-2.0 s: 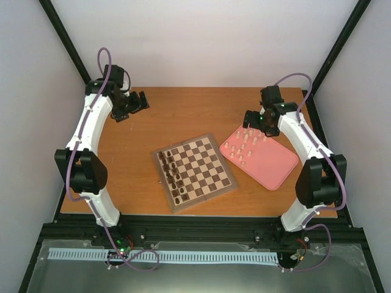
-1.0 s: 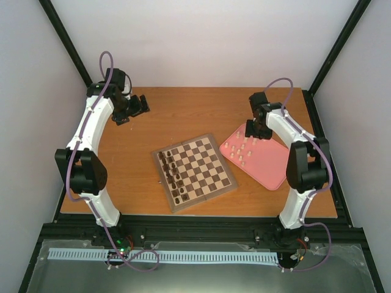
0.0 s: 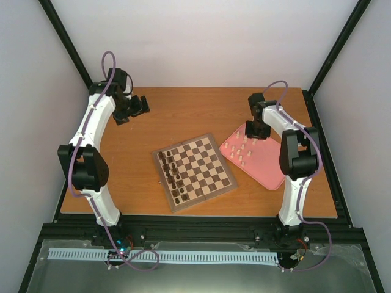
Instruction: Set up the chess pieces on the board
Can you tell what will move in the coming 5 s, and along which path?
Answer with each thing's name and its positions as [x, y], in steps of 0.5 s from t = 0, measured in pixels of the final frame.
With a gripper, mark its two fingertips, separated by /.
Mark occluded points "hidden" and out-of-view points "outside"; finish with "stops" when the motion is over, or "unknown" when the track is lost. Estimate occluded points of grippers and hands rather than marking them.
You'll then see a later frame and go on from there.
tall white chess piece: [255, 140] [255, 140] [255, 140] [260, 125] [242, 125] [221, 129] [210, 137] [212, 148] [213, 152] stops
robot's right gripper: [251, 138]/[259, 139] [253, 139]/[259, 140] [255, 140]/[257, 140] [260, 124]/[263, 125] [226, 126]/[229, 125] [212, 133]/[215, 133] [210, 143]/[212, 142] [212, 150]/[214, 150] stops

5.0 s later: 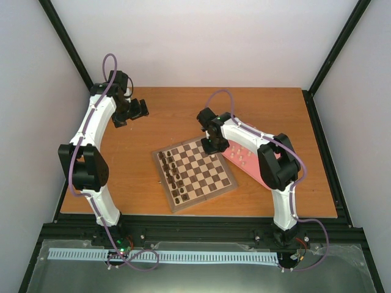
robot's right gripper: [211, 152]/[214, 151] [211, 153]/[214, 152] [211, 153]/[215, 152] [211, 158]/[218, 156] [206, 154]/[220, 149] [238, 115]/[255, 115] [261, 124]/[274, 127] [260, 127]/[269, 129] [257, 132]/[265, 134] stops

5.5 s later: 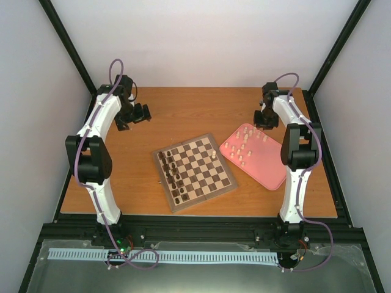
white chess rook: [258, 134] [258, 134] [258, 134] [251, 135] [233, 135] [216, 136] [208, 141] stops
robot's right gripper: [257, 129]/[262, 129] [256, 131]/[263, 132] [256, 135]/[261, 136] [258, 134]/[260, 135] [234, 112]/[237, 112] [205, 130]/[207, 130] [206, 141]/[208, 141] [204, 139]/[206, 138] [204, 139]/[206, 138] [203, 139]/[208, 138] [198, 140]/[210, 136]

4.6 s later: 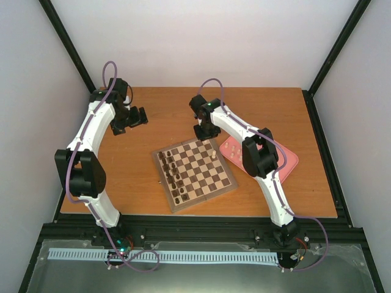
white chess knight: hidden hidden [265, 138] [265, 138] [265, 138] [263, 139] [264, 136] hidden [211, 141] [209, 144] [209, 144]
robot's right gripper: [202, 140]/[208, 138] [198, 135]/[211, 131] [256, 126]/[270, 128] [258, 137]/[269, 140] [259, 136]/[268, 138] [262, 138]/[266, 139] [264, 136]/[266, 136] [217, 127]/[219, 127] [210, 140]/[212, 140] [209, 143]/[211, 143] [208, 143]/[210, 143]

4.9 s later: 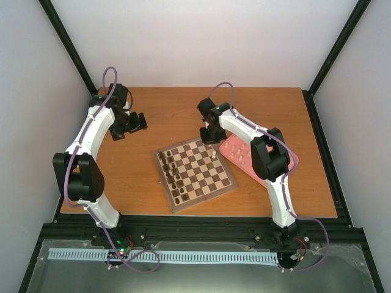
robot's right gripper: [208, 144]/[210, 143] [207, 144]/[209, 144] [207, 145]/[209, 144] [208, 145]/[209, 145] [207, 146]/[210, 145] [203, 143]/[211, 142] [218, 123]/[228, 122] [242, 121]/[250, 122] [237, 128]/[244, 128] [235, 132]/[242, 132] [235, 134]/[241, 133]

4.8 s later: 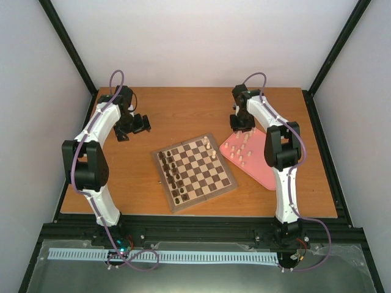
white chess bishop: [238, 134] [238, 134] [238, 134] [222, 131] [216, 138] [214, 145] [212, 147] stops
robot's right gripper: [235, 133]/[242, 132] [235, 135]/[240, 135] [237, 134]/[239, 134] [220, 128]/[222, 128] [217, 142]/[219, 142] [211, 144]/[213, 144] [211, 147]/[213, 147] [210, 149]/[212, 148] [210, 149]/[212, 148] [209, 149]/[213, 148] [207, 151]/[214, 148]

